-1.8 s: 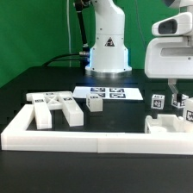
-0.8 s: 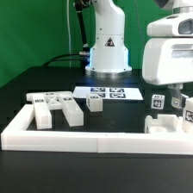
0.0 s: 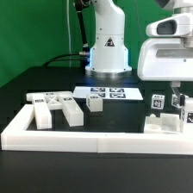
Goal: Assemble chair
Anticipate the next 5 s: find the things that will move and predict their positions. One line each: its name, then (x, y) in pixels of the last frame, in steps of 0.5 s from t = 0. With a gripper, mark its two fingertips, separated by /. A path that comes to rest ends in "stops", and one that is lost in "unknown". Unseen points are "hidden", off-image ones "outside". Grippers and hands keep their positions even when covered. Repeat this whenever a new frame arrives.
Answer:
white chair seat: (169, 127) (162, 125) (160, 126) stops
white chair leg: (190, 115) (181, 114) (178, 114) stops
gripper: (185, 104)/outside (177, 103)/(191, 105) (169, 99)/(191, 103) (154, 81)/(188, 84) (154, 81)/(188, 84) (128, 77)/(161, 78) (125, 81)/(153, 80) (119, 85)/(143, 82) (95, 88)/(120, 87) (95, 89)/(120, 87) (88, 90)/(114, 89)

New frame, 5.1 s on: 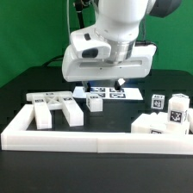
white chair leg: (94, 102) (94, 102) (94, 102) (95, 101) (99, 94) (104, 88) (108, 84) (112, 84) (116, 84) (126, 82) (132, 83)
gripper: (89, 91)/(115, 89) (86, 95)/(111, 93) (85, 100)/(110, 97) (85, 105)/(109, 102) (92, 105)/(103, 103) (98, 94)/(109, 93) (100, 90)/(112, 89) (105, 77)/(118, 77) (106, 77)/(119, 77) (123, 71)/(137, 72) (129, 74)/(143, 73)

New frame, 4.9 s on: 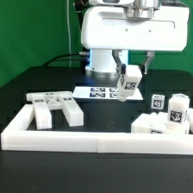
white chair leg: (129, 82) (141, 85) (143, 86) (141, 87) (141, 91) (145, 93) (146, 97) (148, 100) (147, 105) (146, 107) (145, 107)
gripper: (125, 73)/(139, 73) (138, 75)/(154, 74) (135, 70)/(151, 70) (134, 73)/(150, 73) (133, 76)/(149, 77) (138, 78)/(154, 79) (138, 79)/(153, 80) (142, 85)/(157, 86) (141, 90)/(156, 90) (140, 92)/(155, 93) (137, 93)/(152, 95)

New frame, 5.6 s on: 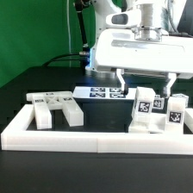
white chair seat: (156, 126) (156, 126) (156, 126) (156, 126) (156, 126) (156, 126) (160, 126) (166, 126) (170, 126) stops
white chair leg: (175, 114) (175, 114) (175, 114) (175, 114) (175, 114) (175, 114) (180, 114) (186, 114) (190, 113) stops
white chair leg: (143, 107) (143, 107) (143, 107) (143, 107) (143, 107) (141, 108) (144, 109) (149, 110) (155, 110) (159, 110) (159, 110)
gripper: (129, 93)/(160, 96) (126, 87)/(160, 90) (129, 87)/(163, 88) (129, 93)/(163, 91) (128, 94)/(157, 93) (135, 94)/(150, 93) (136, 94)/(152, 94) (143, 94)/(157, 96) (151, 94)/(160, 97) (153, 94)/(160, 97) (145, 93)/(170, 97)

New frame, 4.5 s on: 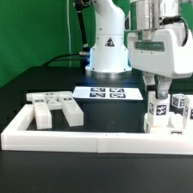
gripper: (153, 94)/(160, 97) (145, 93)/(170, 97) (144, 95)/(178, 96) (141, 97)/(176, 96) (145, 97)/(171, 97) (150, 97)/(165, 97) (150, 97)/(162, 98) (155, 97)/(162, 100) (156, 97)/(162, 100) (147, 96)/(173, 100) (143, 98)/(177, 99)

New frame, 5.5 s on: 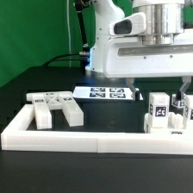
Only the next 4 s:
gripper: (139, 100)/(174, 99) (147, 100)/(164, 99) (148, 99)/(164, 100) (152, 99)/(166, 101) (157, 99)/(165, 102) (159, 99)/(165, 103) (152, 98)/(172, 104) (147, 100)/(178, 103) (143, 102)/(177, 102)

